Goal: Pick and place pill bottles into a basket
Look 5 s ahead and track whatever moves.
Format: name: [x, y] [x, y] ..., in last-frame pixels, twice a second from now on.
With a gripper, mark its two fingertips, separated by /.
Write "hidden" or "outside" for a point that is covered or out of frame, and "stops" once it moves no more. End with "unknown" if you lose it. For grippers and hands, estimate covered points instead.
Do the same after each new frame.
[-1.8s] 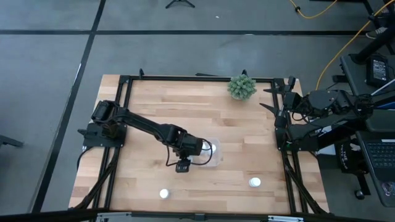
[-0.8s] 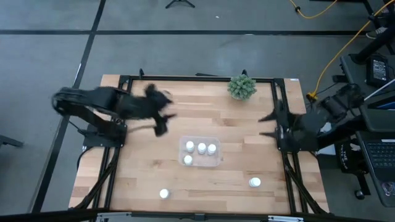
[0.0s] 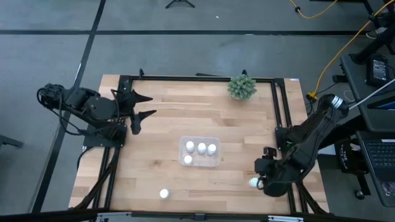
white pill bottle: [254, 183] [254, 183] [254, 183] hidden hidden hidden hidden [231, 147] [209, 148] hidden hidden
robot's left gripper: [153, 99]/[156, 110] [153, 107]/[155, 118] [154, 110]/[155, 121] [155, 111]/[156, 123] [155, 112]/[156, 123] [156, 113]/[157, 125] [158, 115]/[158, 127] [158, 115]/[159, 126] [158, 109]/[159, 121] stops
robot's right gripper: [259, 180]/[259, 169] [253, 192]/[256, 176] [252, 189]/[256, 175] [253, 193]/[258, 179] [252, 193]/[256, 181] [251, 190]/[253, 180] [253, 187]/[254, 180] [240, 157]/[241, 149] [210, 147]/[209, 139] [206, 157]/[205, 150] [207, 164]/[205, 156]

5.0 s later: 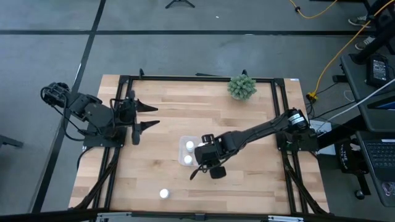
robot's left gripper: [158, 110]/[160, 121] [160, 113]/[162, 121] [161, 113]/[162, 122] [161, 113]/[162, 122] [161, 113]/[162, 121] [163, 135]/[162, 144] [154, 148]/[156, 157] [155, 175]/[160, 185] [157, 190]/[166, 200] [162, 185]/[171, 194] [163, 189]/[171, 199]
robot's right gripper: [207, 164]/[205, 156] [209, 166]/[207, 159] [210, 166]/[209, 159] [210, 167]/[209, 158] [204, 166]/[201, 154] [213, 131]/[212, 118] [267, 102]/[269, 90] [267, 104]/[271, 92] [271, 103]/[274, 91] stops

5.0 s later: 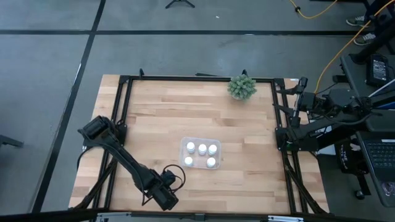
robot's left gripper: [163, 189]/[171, 199] [164, 192]/[168, 198] [173, 187]/[177, 193] [189, 156]/[192, 163] [196, 149]/[198, 155] [204, 155]/[205, 162] [200, 159]/[201, 165] [199, 159]/[200, 166] [199, 155]/[202, 164] [196, 156]/[198, 166] [203, 133]/[205, 144]

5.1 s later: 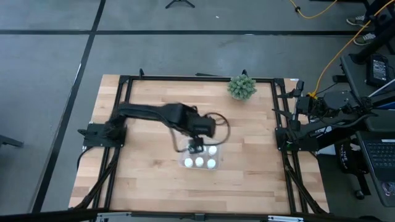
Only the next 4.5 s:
robot's left gripper: [200, 128]/[202, 139] [170, 104]/[171, 117] [136, 105]/[134, 117] [151, 134]/[146, 144] [157, 126]/[153, 136] [157, 114]/[158, 123] stops
robot's right gripper: [271, 110]/[273, 97] [271, 109]/[273, 97] [272, 101]/[276, 89] [272, 101]/[276, 89] [272, 101]/[276, 89] [264, 108]/[268, 98] [246, 136]/[244, 126] [252, 128]/[251, 119] [250, 129]/[249, 120] [248, 123]/[248, 115]

